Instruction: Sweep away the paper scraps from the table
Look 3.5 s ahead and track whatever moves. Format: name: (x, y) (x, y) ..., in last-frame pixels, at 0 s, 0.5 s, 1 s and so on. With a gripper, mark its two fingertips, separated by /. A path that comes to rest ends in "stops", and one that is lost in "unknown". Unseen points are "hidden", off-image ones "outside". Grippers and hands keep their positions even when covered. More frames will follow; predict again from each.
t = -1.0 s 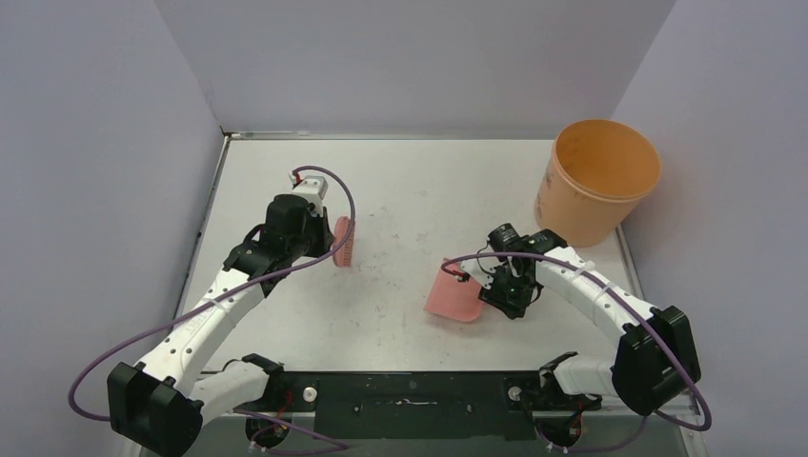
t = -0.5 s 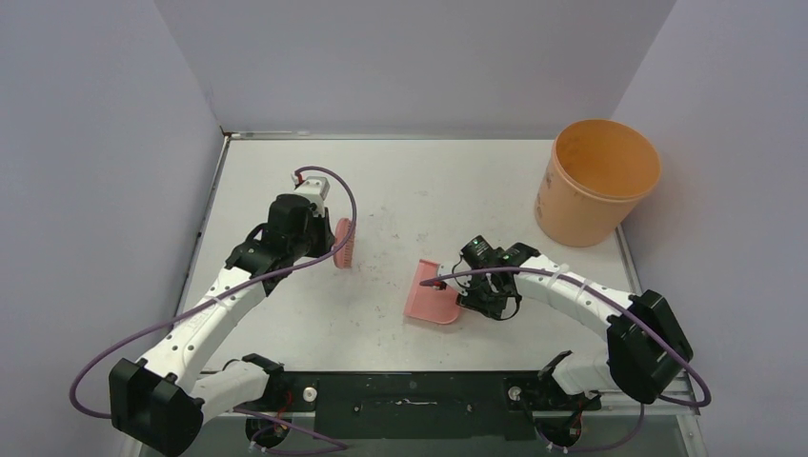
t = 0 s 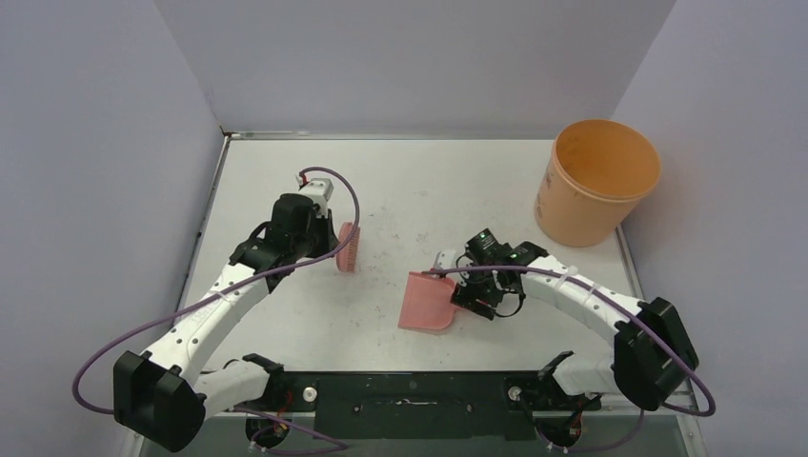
pink hand brush: (341, 246) (354, 262) (368, 278) (375, 290) (373, 293) stops
robot's left gripper: (334, 240)/(337, 241) (352, 255)/(354, 254) (345, 278)/(347, 277) (350, 294)/(352, 291) (336, 316)/(356, 293) (321, 303)/(353, 287) (317, 228)/(356, 224) (305, 229)/(344, 228)
robot's right gripper: (478, 312)/(486, 286) (484, 267)/(509, 244) (486, 261)/(512, 238) (485, 266)/(510, 243) (485, 267)/(510, 244) (485, 268)/(509, 245) (484, 256)/(512, 238) (491, 228)/(526, 216)

